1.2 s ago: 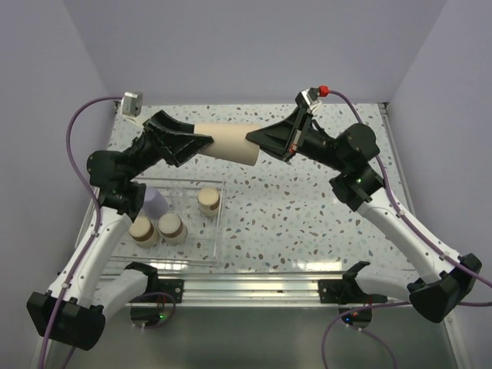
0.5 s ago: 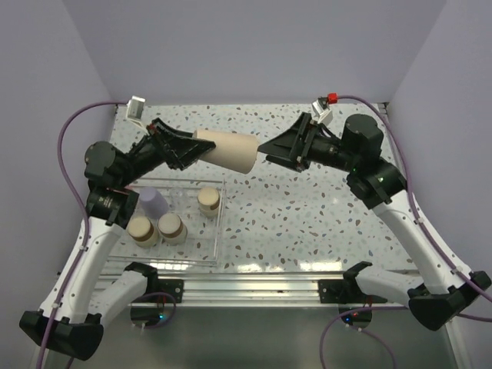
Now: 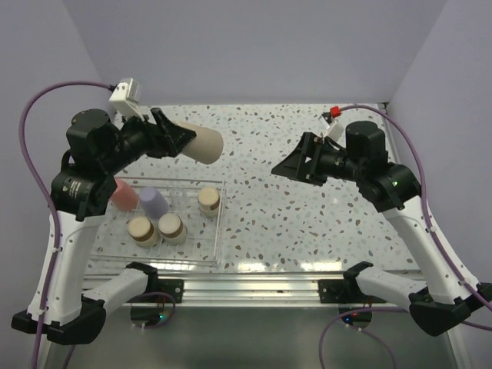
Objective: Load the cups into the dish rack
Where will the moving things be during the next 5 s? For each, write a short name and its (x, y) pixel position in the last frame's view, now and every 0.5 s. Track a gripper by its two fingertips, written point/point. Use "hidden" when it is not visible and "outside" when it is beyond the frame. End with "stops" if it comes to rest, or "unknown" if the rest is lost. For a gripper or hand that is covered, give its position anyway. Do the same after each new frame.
tall beige cup: (198, 142) (179, 185) (183, 210) (188, 222) (189, 228) (195, 226) (199, 225) (203, 230) stops
robot's left gripper: (176, 130)/(194, 132) (157, 168)/(179, 169) (167, 194)/(187, 195) (173, 205)/(192, 207) (174, 212)/(193, 214) (180, 209)/(198, 211) (184, 208)/(202, 212) (193, 213)/(213, 219) (186, 216)/(207, 220) (186, 216)/(212, 223) (183, 200)/(212, 206)
robot's right gripper: (273, 170)/(288, 174) (271, 178)/(287, 182) (269, 182)/(285, 186) (269, 185)/(285, 189) (268, 186)/(285, 191) stops

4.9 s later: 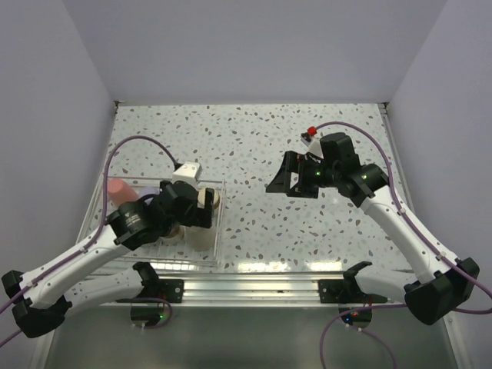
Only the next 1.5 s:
robot's left gripper: (183, 205)/(212, 211) (171, 169)/(205, 172) (140, 168)/(176, 164) (115, 163)/(146, 151)
robot's right gripper: (267, 189)/(287, 193) (267, 187)/(286, 190) (279, 196)/(293, 189) (293, 219)/(303, 206)

